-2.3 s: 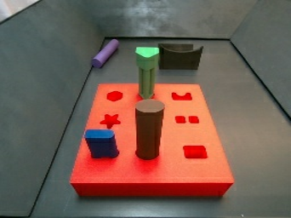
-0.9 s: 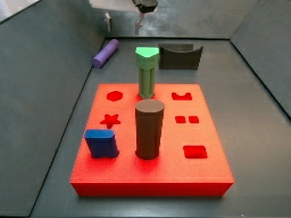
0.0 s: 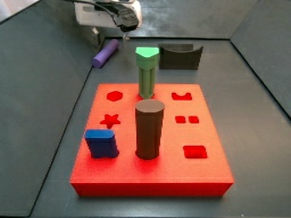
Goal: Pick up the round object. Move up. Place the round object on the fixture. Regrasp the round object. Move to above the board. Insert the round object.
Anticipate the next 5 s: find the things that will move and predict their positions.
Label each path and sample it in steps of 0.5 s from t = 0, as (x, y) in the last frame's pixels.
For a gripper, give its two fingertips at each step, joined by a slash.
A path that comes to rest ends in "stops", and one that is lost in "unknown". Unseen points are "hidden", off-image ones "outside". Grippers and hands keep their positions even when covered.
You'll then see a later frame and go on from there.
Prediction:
purple cylinder: (105, 53) (106, 53) (114, 55) (119, 57) (121, 55) (123, 54) (122, 45) (121, 31) (120, 16) (117, 0) (132, 0)
gripper: (124, 48)/(101, 46) (129, 48)/(107, 47) (138, 54)/(116, 52) (134, 54)/(121, 53) (132, 54)/(122, 53) (134, 52)/(124, 51) (134, 43)/(124, 42) (135, 31)/(124, 30) (135, 17)/(123, 16) outside outside

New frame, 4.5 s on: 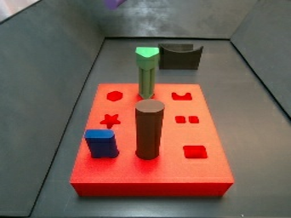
purple cylinder: (117, 0) (132, 0) (148, 0) (163, 0) (173, 0) (175, 2) (180, 8) (184, 16) (183, 30) (183, 44) (183, 44)
gripper: outside outside outside outside (178, 2)/(164, 3) (184, 2)/(171, 3) (187, 12)/(174, 12) (185, 35)/(173, 34) (184, 53)/(173, 52) (192, 54)/(167, 54) (196, 36)/(169, 36)

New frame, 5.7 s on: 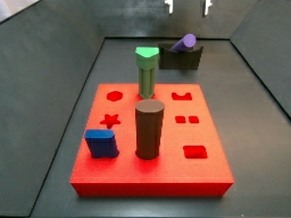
purple cylinder: (183, 44) (183, 44) (183, 44) (183, 44) (183, 44) (183, 44) (183, 44) (183, 44) (183, 44) (183, 44) (186, 25)
gripper: (205, 16)/(175, 15) outside outside outside outside outside outside (207, 3)/(174, 2) (202, 29)/(172, 30) (193, 47)/(176, 48) (196, 27)/(183, 27)

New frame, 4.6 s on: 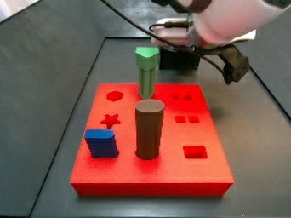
purple cylinder: (183, 44) (187, 20) (191, 1) hidden hidden hidden hidden (135, 1) (148, 14) (162, 41) (158, 67)
gripper: (191, 47)/(178, 48) (198, 23)/(184, 23) outside outside outside outside outside outside outside (184, 15)/(154, 13) (174, 59)/(148, 57)

